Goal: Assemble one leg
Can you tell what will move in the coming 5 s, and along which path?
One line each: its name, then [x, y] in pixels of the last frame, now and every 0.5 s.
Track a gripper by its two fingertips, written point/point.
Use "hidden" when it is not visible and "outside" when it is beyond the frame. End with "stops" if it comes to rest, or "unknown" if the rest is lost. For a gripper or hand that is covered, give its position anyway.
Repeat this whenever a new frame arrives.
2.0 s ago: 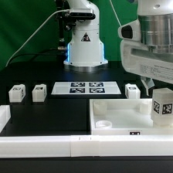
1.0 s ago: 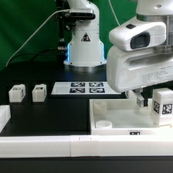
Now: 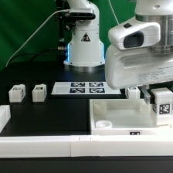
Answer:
gripper: [154, 103]/[168, 100] [155, 101]/[171, 102] [160, 99]/outside [165, 99]/[171, 106] [159, 96]/outside [148, 98]/outside [144, 104]/outside [148, 104]/[171, 99] [152, 103]/[167, 100] [154, 101]/[170, 102] [159, 99]/[171, 104]

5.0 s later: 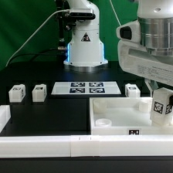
white table leg with markers: [163, 107] [164, 107] [162, 109] [162, 109] [162, 109] [162, 109] [159, 109] [159, 109] [160, 109] [162, 108] [164, 107]
white square tabletop: [130, 117] [131, 115] [130, 118] [130, 118] [130, 118] [130, 118] [129, 118] [129, 118] [130, 118] [130, 117] [131, 112]
gripper: [159, 99]/[171, 104] [165, 100]/[171, 106] [162, 98]/outside [150, 99]/outside [142, 104]/outside [142, 107]/outside [151, 105]/[165, 102] [151, 104]/[166, 102] [153, 102]/[169, 104] [159, 101]/[171, 106] [167, 100]/[171, 107]

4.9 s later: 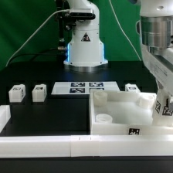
white table leg with markers: [164, 107] [165, 107] [158, 108] [157, 108] [152, 110] [150, 111] [149, 112] [149, 112] [149, 112] stops
white square tabletop: [131, 113] [130, 107] [126, 116] [125, 118] [123, 118] [121, 119] [119, 119] stops
gripper: [166, 100]/[171, 107] [168, 100]/[169, 107] [171, 96]/outside [163, 97]/outside [153, 99]/outside [147, 103]/outside [136, 103]/[170, 105] [130, 103]/[164, 104] [132, 102]/[167, 102] [130, 102]/[167, 103] [138, 104]/[159, 104]

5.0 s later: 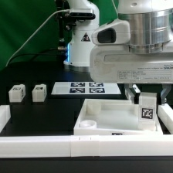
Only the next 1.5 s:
white table leg with markers: [147, 112] [144, 112] [141, 111] [139, 111]
white square tabletop: [119, 119] [117, 118] [115, 118] [114, 117]
gripper: [138, 104]/[159, 104] [140, 103]/[156, 105] [130, 102]/[143, 106] [122, 100]/[148, 109]

